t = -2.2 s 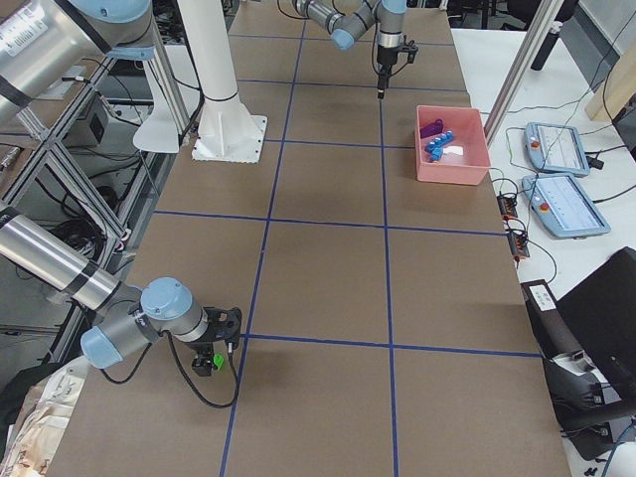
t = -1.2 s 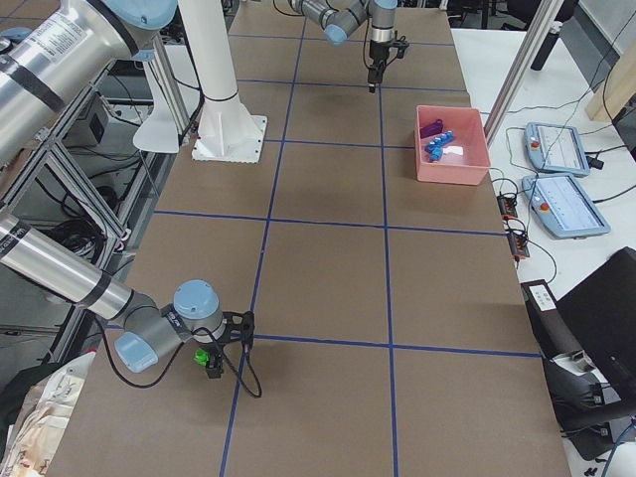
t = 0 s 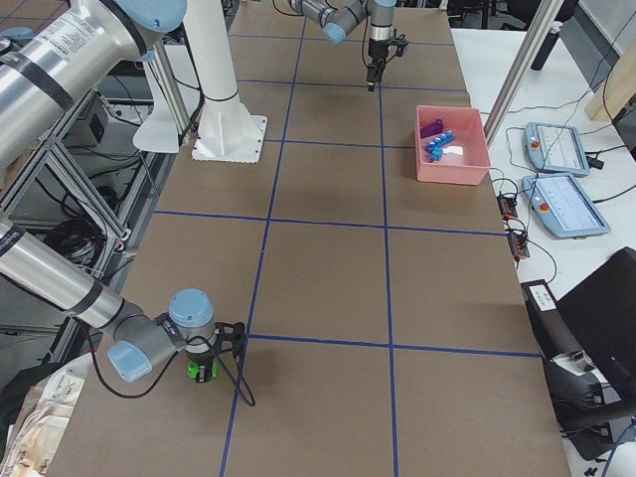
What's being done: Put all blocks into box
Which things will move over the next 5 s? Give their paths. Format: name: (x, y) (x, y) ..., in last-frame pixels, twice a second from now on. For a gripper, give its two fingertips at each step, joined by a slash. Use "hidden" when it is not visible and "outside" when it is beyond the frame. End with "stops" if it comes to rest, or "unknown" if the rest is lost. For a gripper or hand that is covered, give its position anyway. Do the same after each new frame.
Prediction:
green block: (203, 369) (228, 342) (261, 311) (308, 274) (356, 236) (396, 197) (418, 155) (431, 145) (438, 153) (445, 160) hidden
robot's left gripper: (378, 83)/(371, 92) (373, 75)/(365, 84) (367, 52)/(358, 62) (371, 24)/(365, 35) (370, 4)/(363, 15) outside outside stops
robot's right gripper: (212, 363)/(211, 375) (232, 338)/(232, 350) (276, 295)/(276, 306) (328, 263)/(328, 274) (369, 240)/(369, 251) (405, 194)/(404, 203) (428, 147)/(428, 154) (454, 122)/(454, 128) (464, 123)/(463, 130) (457, 123)/(456, 134) (459, 115)/(458, 132)

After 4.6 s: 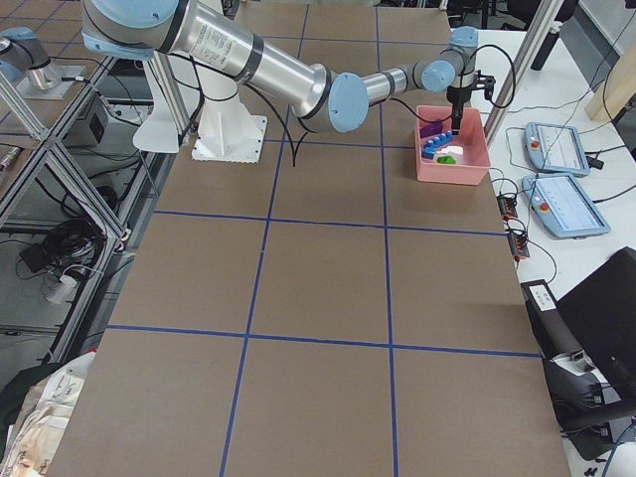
green block: (446, 161) hidden hidden hidden hidden (470, 166) stops
robot's right gripper: (457, 122)/(456, 134) (459, 115)/(459, 132) (450, 150)/(456, 170) (436, 231)/(449, 259) (378, 311)/(385, 350) (328, 342)/(328, 382) (338, 313)/(338, 349) (336, 311)/(336, 346) (329, 318)/(329, 354) stops

